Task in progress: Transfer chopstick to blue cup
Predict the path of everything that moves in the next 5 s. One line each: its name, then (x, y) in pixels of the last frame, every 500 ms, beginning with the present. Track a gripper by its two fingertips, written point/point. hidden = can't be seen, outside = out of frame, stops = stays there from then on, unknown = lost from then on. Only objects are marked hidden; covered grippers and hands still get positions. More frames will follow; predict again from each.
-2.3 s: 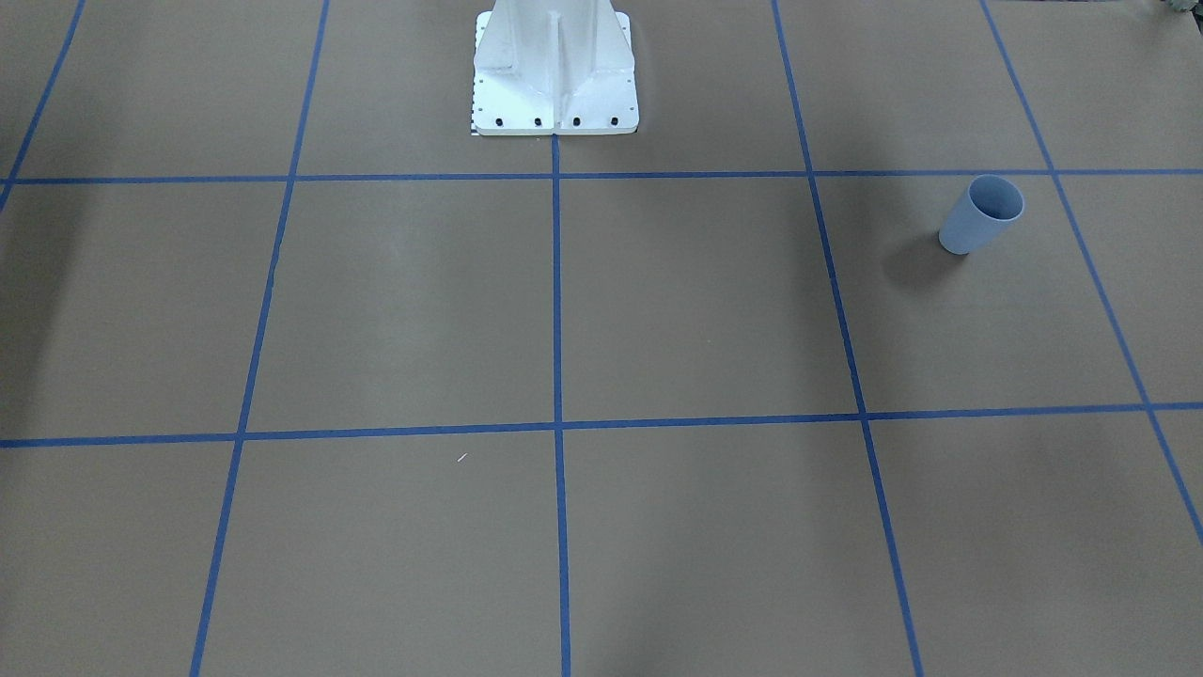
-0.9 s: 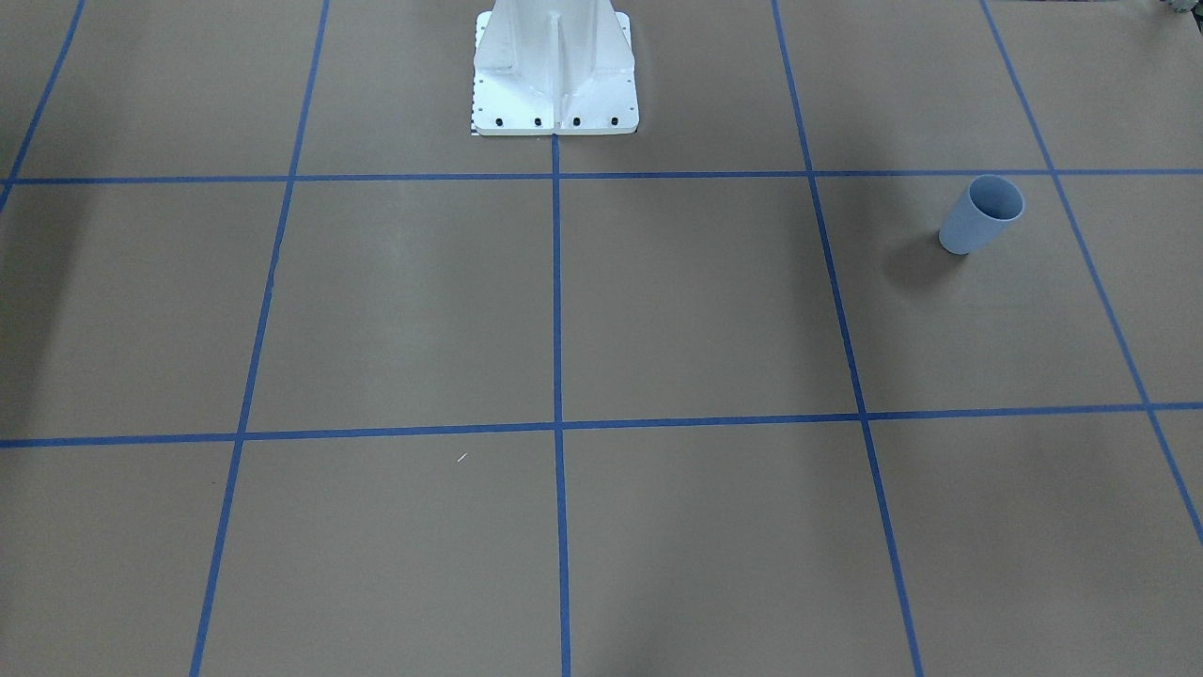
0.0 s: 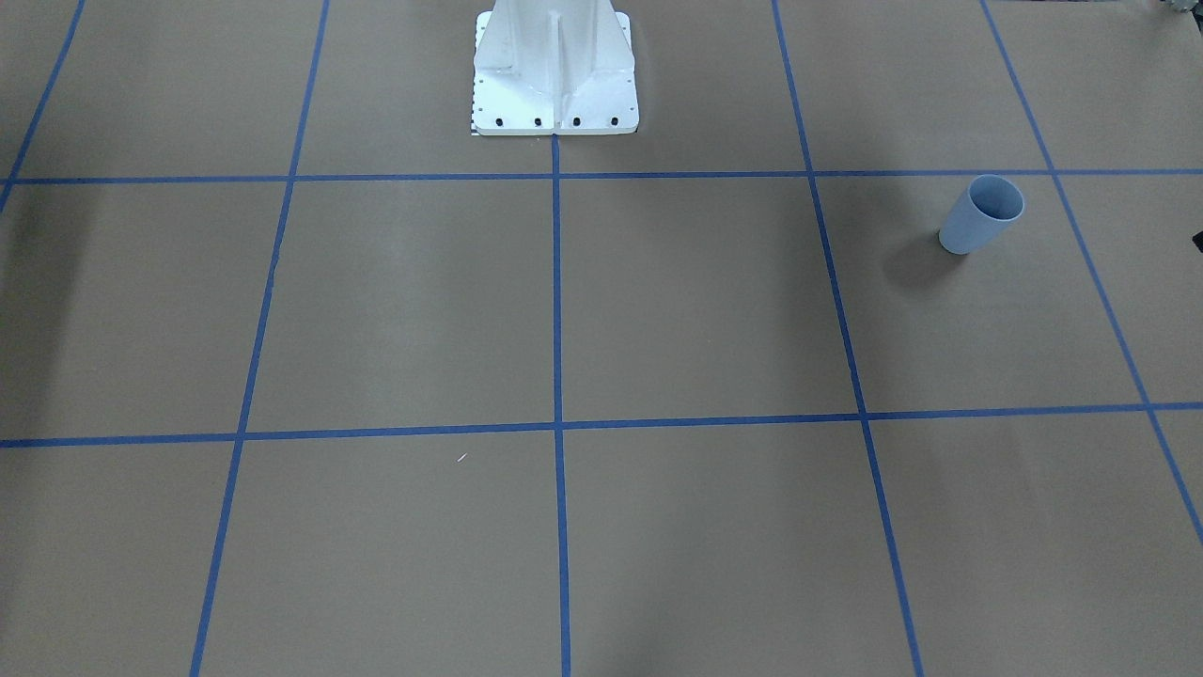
blue cup: (981, 214) (981, 214) (981, 214) (981, 214) (981, 214) (978, 214) (963, 221) (926, 239) (825, 277) (685, 326) (608, 348)
robot's left gripper: outside/(1199, 247) (1160, 209)/(1101, 211) (1098, 187)/(1042, 186) (1078, 196)/(1023, 194) (1053, 206)/(999, 203) (1031, 207)/(992, 205) (996, 204)/(994, 204) (969, 215)/(966, 215) (880, 279)/(877, 280) (716, 318)/(713, 319) (621, 339)/(618, 340)

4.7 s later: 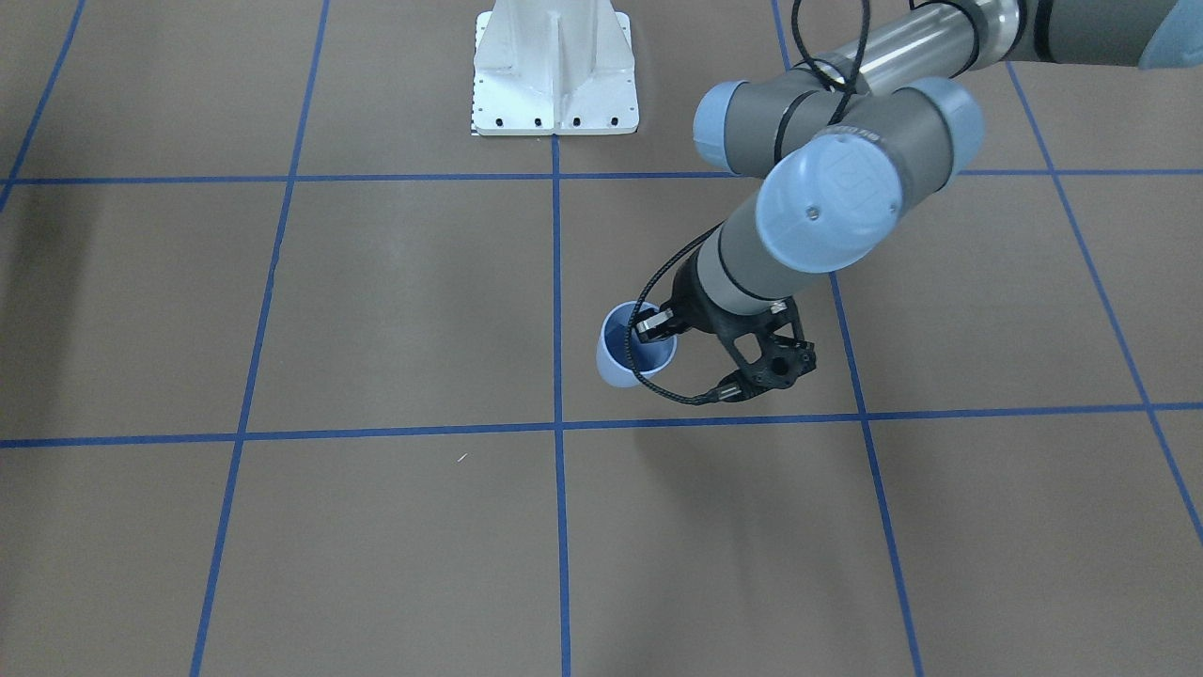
blue cup: (635, 344) (593, 351) (563, 355) stops
robot's left gripper: (669, 328)/(665, 329) (610, 337)/(607, 338) (591, 342)/(587, 343) (608, 336)/(568, 350) (626, 323)/(557, 345) (649, 307)/(580, 327) (660, 307)/(593, 327) (667, 309)/(601, 330) stops

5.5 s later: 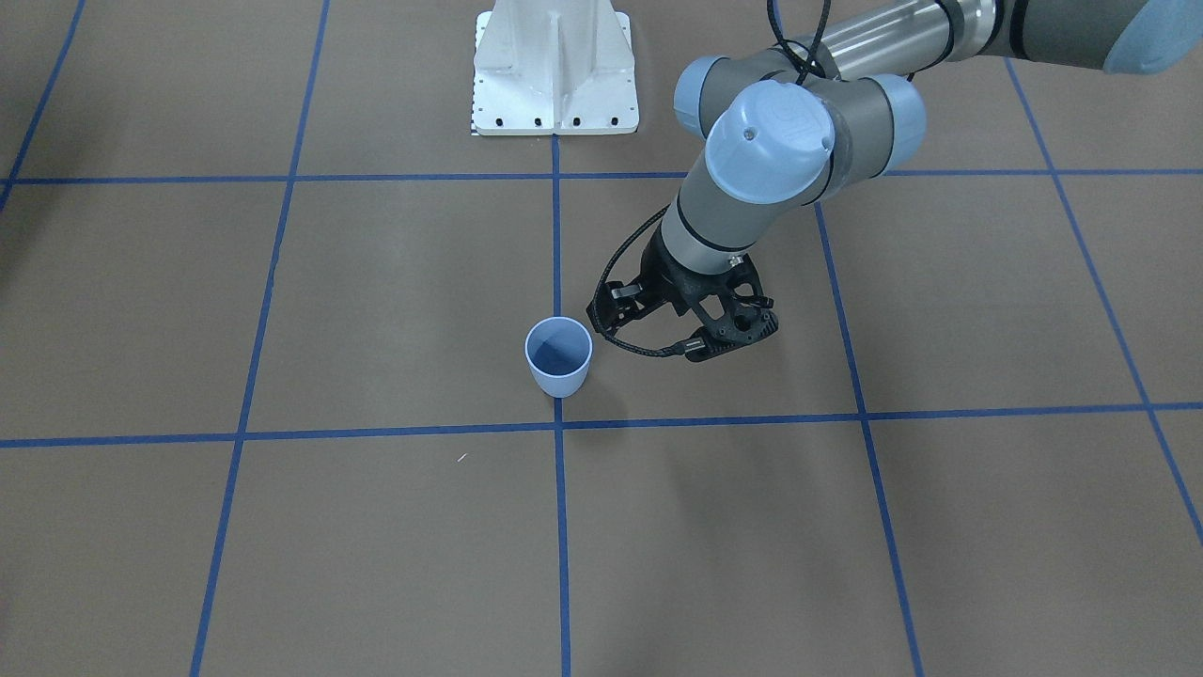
pink chopstick: hidden hidden hidden hidden hidden hidden hidden (380, 370) (529, 345) (552, 333) (566, 333)
robot's left gripper: (674, 310)/(608, 329) (677, 307)/(611, 327) (677, 307)/(610, 326) (677, 307)/(610, 327) (684, 309)/(618, 328) (739, 329)/(669, 342) (956, 383)/(879, 384) (1174, 368)/(1090, 359) outside/(1133, 343) outside/(1142, 347) outside/(1143, 348)
robot's right gripper: outside outside outside outside outside outside (38, 354)/(26, 359) (383, 373)/(372, 378) (539, 339)/(530, 344) (575, 323)/(567, 327) (573, 322)/(565, 326)

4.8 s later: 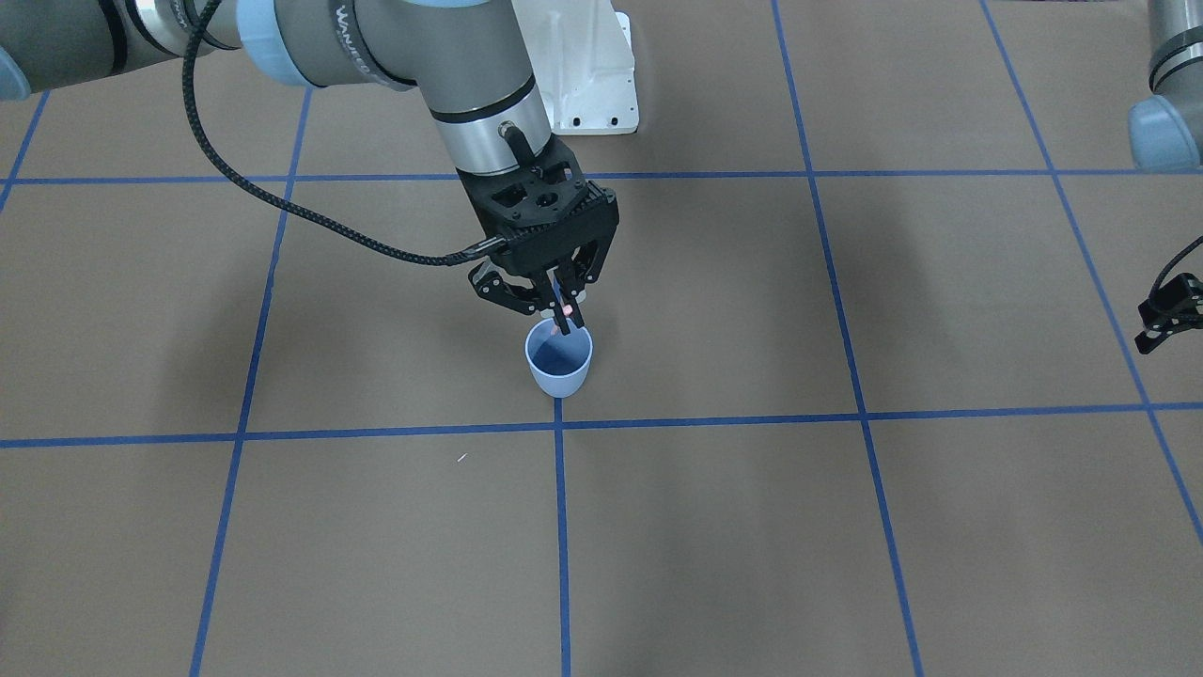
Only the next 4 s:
pink chopstick: (566, 325) (567, 347) (569, 368) stops
robot's left gripper: outside/(1143, 348) outside/(1143, 348) outside/(1144, 348) outside/(1151, 344) outside outside outside stops
robot's right gripper: (576, 321)/(568, 325) (577, 332)/(561, 341) (569, 326)/(502, 358) (339, 330)/(242, 367) outside outside outside stops

